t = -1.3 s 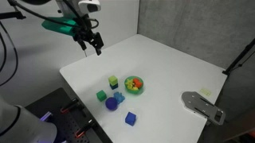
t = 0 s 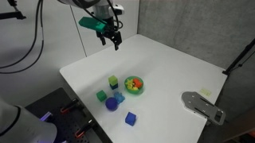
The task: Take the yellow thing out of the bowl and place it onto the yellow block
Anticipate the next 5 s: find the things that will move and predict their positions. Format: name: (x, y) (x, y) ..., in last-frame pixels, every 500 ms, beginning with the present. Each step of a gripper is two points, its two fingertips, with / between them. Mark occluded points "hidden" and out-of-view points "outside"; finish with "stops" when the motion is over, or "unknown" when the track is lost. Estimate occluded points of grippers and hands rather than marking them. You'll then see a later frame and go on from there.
yellow star-shaped toy: (129, 83) (129, 83) (129, 83) (129, 83) (129, 83) (129, 83) (130, 81) (130, 78) (123, 76) (115, 74) (111, 73)
gripper: (116, 50)/(105, 46) (123, 58)/(114, 53) (129, 68)/(122, 62) (133, 80)/(129, 73) (133, 85)/(130, 79) (131, 88)/(129, 81) (129, 87)/(128, 82) (130, 82)/(129, 79) (124, 80)/(122, 77) (117, 78)/(115, 76) (113, 78)/(111, 76)

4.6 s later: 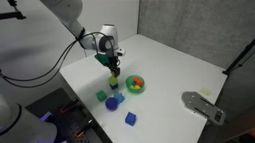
yellow star-shaped toy: (114, 73) (111, 73) (112, 73) (113, 74) (113, 74) (113, 75) (113, 75) (113, 76) (116, 77) (121, 77) (126, 77)
gripper: (116, 78)/(113, 75) (113, 77)/(111, 75) (115, 75)/(112, 73) (114, 77)/(111, 75) (114, 77)/(111, 75) (115, 77)/(112, 75) (115, 77)/(112, 75) (115, 78)/(112, 76) (116, 80)/(110, 76) (115, 81)/(109, 77) (114, 79)/(107, 74)

